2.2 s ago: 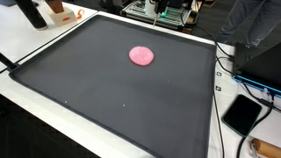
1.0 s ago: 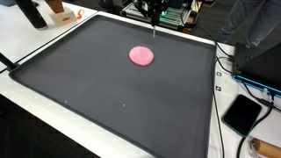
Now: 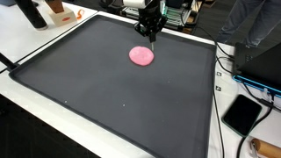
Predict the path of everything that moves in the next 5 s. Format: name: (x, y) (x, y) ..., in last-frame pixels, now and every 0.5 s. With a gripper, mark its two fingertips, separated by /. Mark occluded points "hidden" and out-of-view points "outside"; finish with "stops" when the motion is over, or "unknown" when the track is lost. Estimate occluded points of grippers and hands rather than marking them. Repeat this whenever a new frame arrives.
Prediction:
thin wooden stick: (152, 45) (150, 49) (150, 51) (149, 51) (149, 51) (149, 51) (149, 49) (149, 44) (151, 35) (152, 26) (154, 16)
gripper: (150, 42)/(153, 41) (148, 47)/(151, 46) (147, 48)/(149, 48) (148, 49)/(150, 48) (148, 49)/(150, 48) (148, 49)/(150, 48) (147, 47)/(150, 46) (147, 41)/(150, 40) (148, 32)/(151, 32) (149, 20)/(152, 19) (151, 8)/(154, 8)

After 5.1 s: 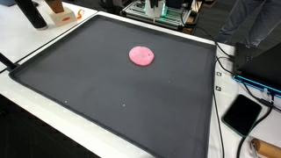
thin wooden stick: (154, 14) (155, 13) (155, 13) (145, 6) (140, 14) (137, 20) (135, 23) (134, 26) (134, 28) (133, 29) (131, 29)
gripper: (151, 7)/(155, 7) (152, 5)/(155, 5) (152, 5)/(155, 5) (140, 3)/(143, 2) (132, 10)/(135, 8) (132, 17)/(134, 15) (129, 21)/(131, 19) (129, 24)/(131, 22) (128, 26)/(130, 24) (128, 27)/(129, 25) (126, 27)/(128, 26)

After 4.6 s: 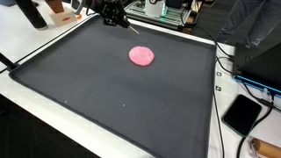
thin wooden stick: (133, 29) (130, 29) (126, 30) (123, 27) (126, 23) (130, 18) (130, 18) (133, 19) (140, 24) (145, 34) (150, 44)
gripper: (128, 27)/(129, 25) (125, 28)/(127, 26) (121, 28)/(122, 27) (117, 24)/(119, 23) (119, 19)/(121, 18) (126, 12)/(129, 12) (126, 13)/(129, 12) (126, 13)/(129, 12) (140, 17)/(144, 17) (153, 30)/(156, 30) (154, 41)/(157, 42)

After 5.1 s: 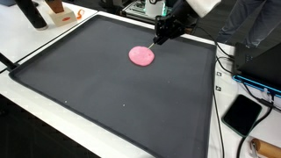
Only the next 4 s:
thin wooden stick: (151, 46) (150, 47) (149, 48) (149, 49) (151, 49) (152, 47) (152, 40) (153, 31) (155, 21)
gripper: (154, 42)/(156, 43) (153, 47)/(156, 48) (151, 48)/(153, 49) (151, 47)/(153, 48) (153, 47)/(156, 48) (153, 46)/(156, 47) (154, 40)/(157, 40) (153, 30)/(156, 30) (153, 14)/(156, 14)

